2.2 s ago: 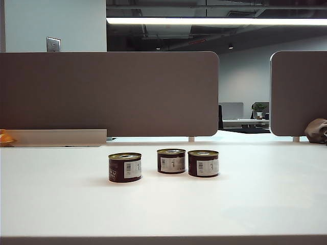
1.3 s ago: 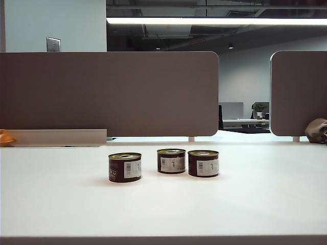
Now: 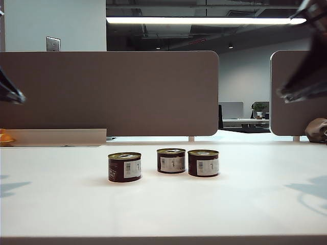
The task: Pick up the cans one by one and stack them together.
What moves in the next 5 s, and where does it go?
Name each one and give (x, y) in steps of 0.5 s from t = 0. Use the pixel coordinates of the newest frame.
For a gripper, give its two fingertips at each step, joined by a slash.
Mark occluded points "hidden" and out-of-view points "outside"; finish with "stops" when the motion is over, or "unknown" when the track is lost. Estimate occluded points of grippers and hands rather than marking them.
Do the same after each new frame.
dark red can with white label: (203, 163) (203, 163) (203, 163) (203, 163) (205, 163) (205, 162) (205, 160) (197, 131) (183, 123) (175, 134) (174, 138)
robot's left gripper: (22, 102)/(23, 101) (67, 97)/(69, 95) (63, 105)/(66, 102) (61, 83)/(62, 82) (60, 77)/(61, 76) (55, 78)/(55, 77) (54, 78)/(55, 77) (55, 75)/(55, 75) stops
robot's right gripper: (279, 93)/(286, 99) (224, 99)/(238, 110) (202, 120)/(227, 131) (196, 143)/(229, 144) (186, 159)/(220, 160) (190, 162)/(211, 161) (192, 160)/(213, 159) (188, 127)/(208, 129) (170, 120)/(190, 123) (163, 133)/(183, 136) (158, 134)/(178, 138)

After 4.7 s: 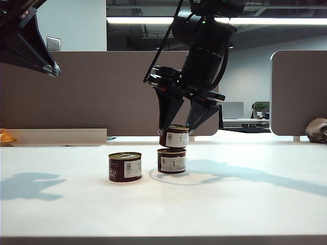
robot's left gripper: (55, 74)/(56, 74) (55, 74)/(56, 74) (55, 74)/(56, 74) (55, 74)/(56, 74) (55, 74)/(56, 74) (54, 69)/(55, 69) (33, 48)/(34, 47) (20, 37)/(20, 36) (18, 35)/(19, 34) stops
robot's right gripper: (161, 133)/(181, 136) (158, 134)/(179, 138) (160, 138)/(183, 142) (156, 138)/(190, 142) (157, 139)/(192, 142) (148, 107)/(184, 115) (116, 119)/(156, 127) (99, 136)/(140, 145) (96, 159)/(138, 165) (105, 160)/(130, 163) (105, 160)/(130, 163)

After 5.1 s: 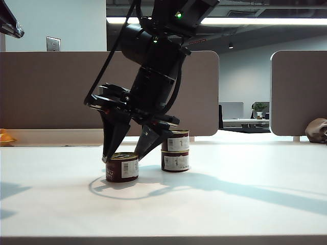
dark red can with white label: (122, 167) (120, 134) (135, 117) (161, 119) (175, 119) (179, 114) (179, 117) (177, 120) stops
robot's left gripper: (18, 35)/(19, 34) (18, 35)/(19, 34) (19, 33)/(20, 33) (19, 33)/(20, 32) (21, 30)/(22, 30) (22, 28)/(22, 28) (20, 30)/(21, 29) (20, 30)/(21, 29) (20, 30)/(21, 29) (17, 23)/(18, 22) (6, 2)/(7, 2)
robot's right gripper: (105, 160)/(130, 163) (97, 123)/(121, 129) (128, 114)/(150, 116) (149, 117)/(169, 118) (160, 116)/(180, 116) (165, 110)/(185, 110) (165, 113)/(185, 113) (162, 117)/(183, 118) (159, 120)/(186, 121) (158, 104)/(191, 105) (178, 30)/(179, 30)

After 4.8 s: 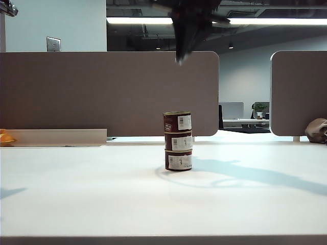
robot's left gripper: (12, 14)/(13, 13) outside outside outside outside outside outside outside outside outside outside
robot's right gripper: (178, 64)/(179, 64) outside outside outside outside outside (298, 5)/(299, 6) (301, 47)/(302, 48) (318, 100)/(319, 101) outside outside

